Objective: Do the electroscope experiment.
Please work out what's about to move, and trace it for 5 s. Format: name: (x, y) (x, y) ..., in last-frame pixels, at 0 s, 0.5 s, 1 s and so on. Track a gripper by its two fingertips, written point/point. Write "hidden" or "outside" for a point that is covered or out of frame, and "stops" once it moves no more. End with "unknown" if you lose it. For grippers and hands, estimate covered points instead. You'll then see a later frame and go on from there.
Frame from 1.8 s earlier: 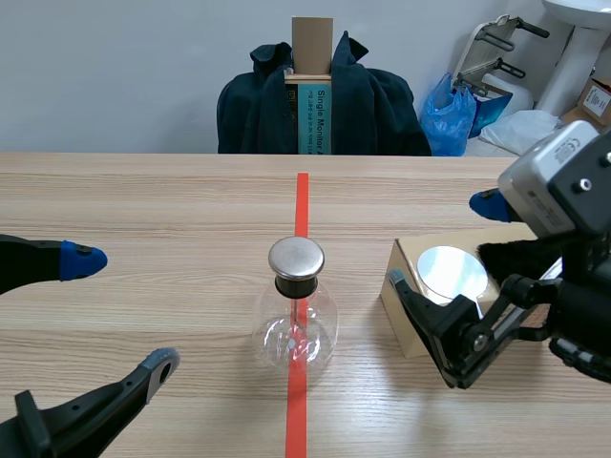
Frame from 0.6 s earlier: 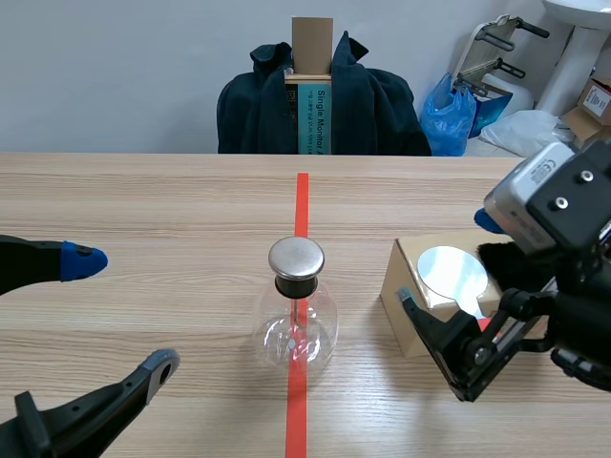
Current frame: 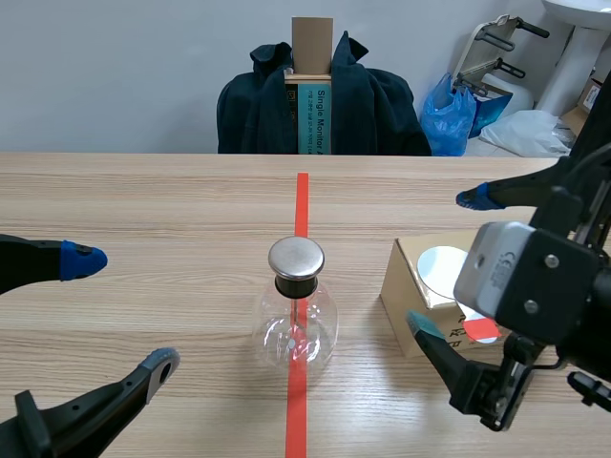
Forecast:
white round paddle with red-taped handle: (459, 288) (459, 288) (459, 288) (459, 288) (459, 288) (459, 288) (461, 280) (462, 271) (464, 262) (491, 211) hidden
robot's right gripper: (412, 308)/(464, 200) (445, 358)/(462, 243) (507, 455)/(511, 349) (482, 383)/(500, 294) (463, 377)/(478, 293) (456, 381)/(470, 298) (463, 361)/(473, 302) (467, 324)/(467, 322) (478, 292)/(478, 291) (514, 246)/(515, 245) outside

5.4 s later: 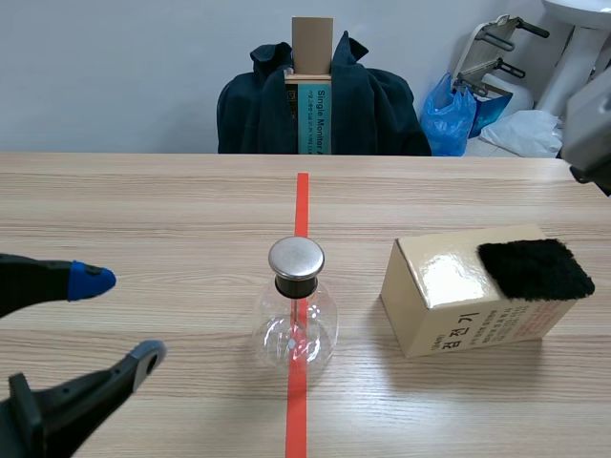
white round paddle with red-taped handle: hidden hidden (400, 50) (370, 122) (332, 213) (318, 231) (304, 251) (329, 234) (330, 234) (331, 235) (314, 247)
robot's left gripper: (113, 287)/(159, 344) (162, 324)/(162, 324) (234, 338)/(234, 338) (241, 337)/(241, 337) stops
robot's right gripper: outside outside (473, 27)/(475, 24) (362, 217)/(362, 216) (357, 241)/(358, 239) (344, 273)/(344, 271) (336, 282)/(336, 281) (356, 263)/(356, 262) (383, 245)/(384, 244) (364, 259)/(364, 257) (341, 279)/(341, 278)

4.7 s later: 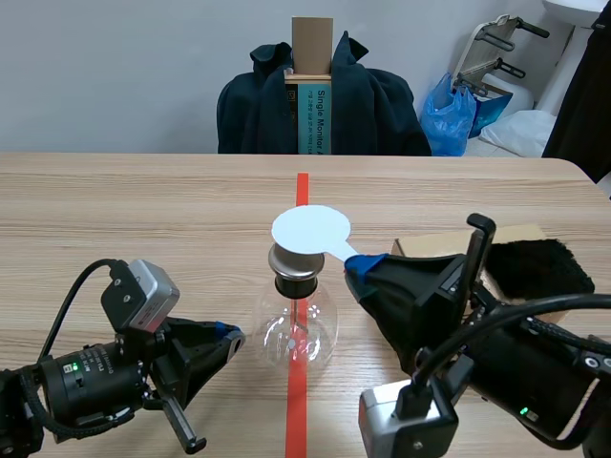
white round paddle with red-taped handle: (324, 239) (307, 252) (327, 239) (382, 182) hidden hidden hidden (578, 226) (570, 259) (565, 277) (567, 271)
robot's left gripper: (241, 337)/(241, 337) (241, 337)/(241, 337) (241, 337)/(241, 337) (241, 337)/(241, 337) (241, 340)/(241, 340) (179, 350)/(217, 422) (98, 273)/(137, 378) (89, 276)/(127, 378) (89, 287)/(126, 389) stops
robot's right gripper: (351, 270)/(351, 269) (339, 282)/(339, 281) (355, 267)/(355, 266) (400, 233)/(400, 232) (508, 29)/(509, 27) outside outside outside (591, 309)/(592, 308) (552, 328)/(552, 326) (582, 310)/(582, 309)

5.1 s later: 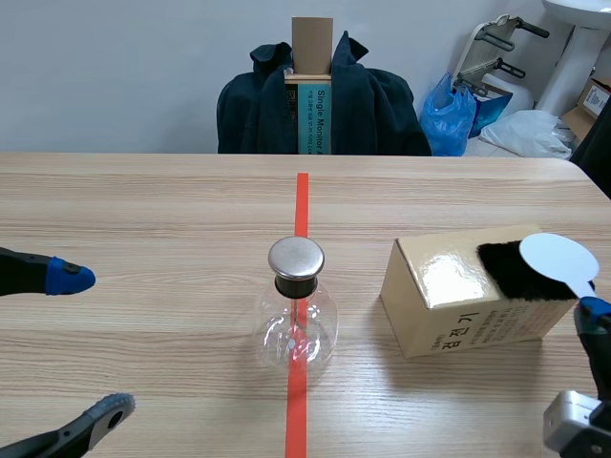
white round paddle with red-taped handle: (567, 270) (561, 275) (553, 279) (537, 281) (520, 284) (524, 283) (534, 281) (541, 280) hidden hidden hidden
robot's left gripper: (89, 287)/(126, 389) (89, 287)/(126, 389) (89, 288)/(126, 390) (89, 288)/(126, 390) (89, 288)/(126, 390) (89, 288)/(126, 390) (89, 288)/(126, 390) (89, 288)/(126, 390) (89, 288)/(126, 390) (95, 317)/(120, 378) (137, 317)/(137, 317)
robot's right gripper: (583, 307)/(584, 306) (563, 316)/(564, 314) (579, 312)/(580, 311) (560, 317)/(561, 316) (578, 311)/(578, 310) (555, 319)/(556, 318) (561, 321)/(562, 320) (568, 314)/(569, 313) outside outside outside

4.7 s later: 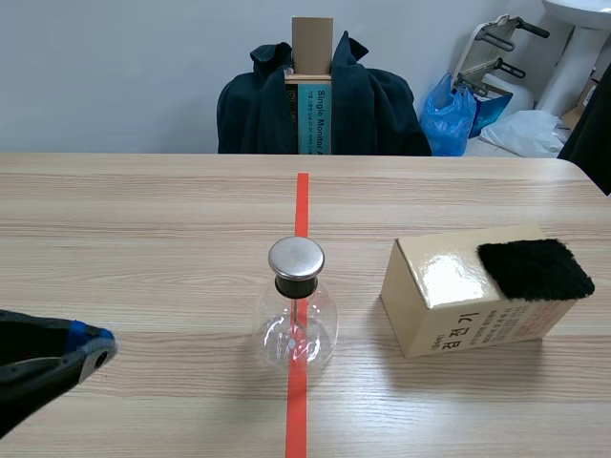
white round paddle with red-taped handle: hidden hidden hidden (391, 12) (346, 126) (333, 176) (330, 203) (321, 227) (302, 246) (302, 257) (331, 239)
robot's left gripper: (110, 344)/(110, 344) (161, 330)/(161, 330) (228, 344)/(228, 344) (245, 348)/(245, 348) stops
robot's right gripper: outside outside outside outside (352, 163)/(352, 162) (350, 234)/(350, 232) (364, 249)/(364, 247) (339, 258)/(339, 257) (329, 286)/(329, 285) (331, 294)/(331, 293) (356, 273)/(356, 271)

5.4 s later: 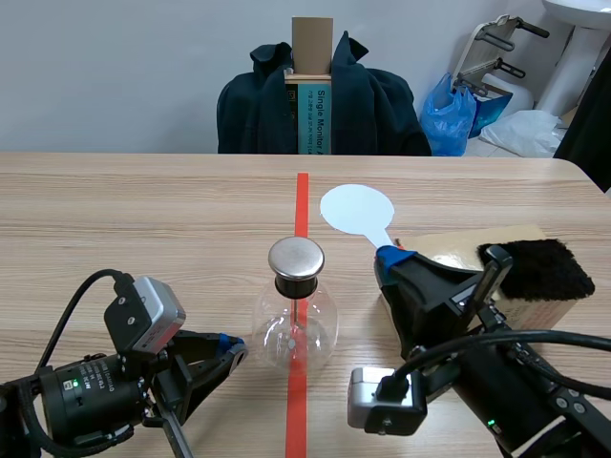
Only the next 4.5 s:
white round paddle with red-taped handle: (367, 220) (346, 230) (345, 230) (344, 231) (345, 231) (349, 230) (310, 253) (309, 254) stops
robot's right gripper: (384, 255)/(384, 254) (365, 266)/(365, 265) (330, 295)/(331, 293) (332, 293)/(332, 292) (375, 260)/(375, 259) (377, 261)/(377, 260) (338, 291)/(338, 289) stops

